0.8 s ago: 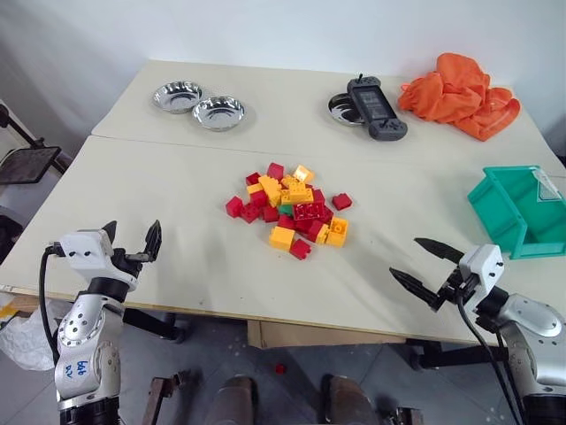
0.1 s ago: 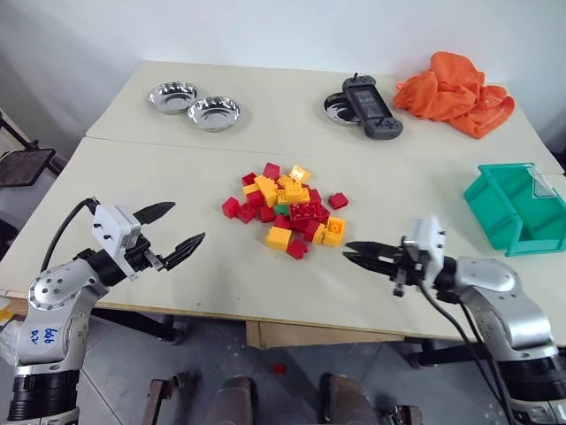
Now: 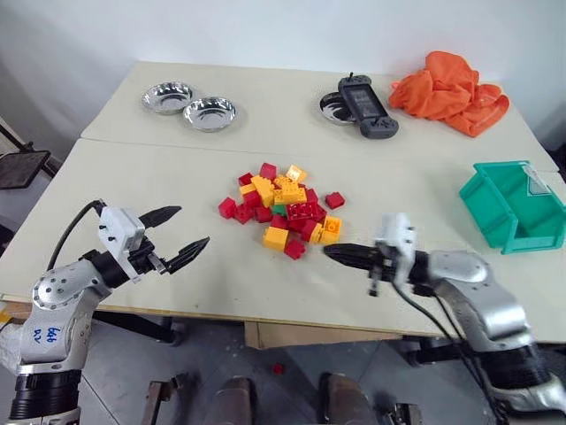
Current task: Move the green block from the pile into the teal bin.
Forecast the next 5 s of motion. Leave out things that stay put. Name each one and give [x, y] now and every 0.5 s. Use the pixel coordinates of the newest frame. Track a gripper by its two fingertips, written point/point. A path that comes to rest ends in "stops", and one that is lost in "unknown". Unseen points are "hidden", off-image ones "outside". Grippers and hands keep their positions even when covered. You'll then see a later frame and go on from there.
green block: [279, 211] [274, 209] [270, 206] [269, 207] [270, 207] [271, 207] [267, 197] [268, 185] [410, 156] hidden hidden
long red block: [302, 212] [302, 208] [302, 204] hidden hidden [306, 223] stops
long yellow block: [263, 189] [259, 185] [256, 181] stops
square yellow block: [275, 238] [270, 238] [264, 238] [263, 241] [265, 242] [266, 243] [262, 244] [261, 244] [266, 243] stops
small red block: [294, 250] [289, 249] [284, 249] [282, 250] [282, 252] stops
left gripper: [181, 207]/[210, 237] [187, 213]/[214, 242] [193, 220]/[219, 247] [193, 222]/[218, 250] [192, 226]/[216, 253] [192, 229]/[215, 257] [194, 229]/[218, 256] [195, 225]/[220, 252] [232, 216]/[253, 247] [269, 203]/[287, 239] [240, 199]/[262, 231]
right gripper: [324, 248]/[324, 251] [306, 213]/[306, 219] [288, 178]/[288, 186] [280, 196]/[278, 209] [280, 195]/[272, 217] [279, 195]/[265, 225] [274, 183]/[264, 209] [272, 171]/[267, 193] [422, 144]/[402, 160] [505, 166]/[493, 176] [477, 175]/[457, 196]

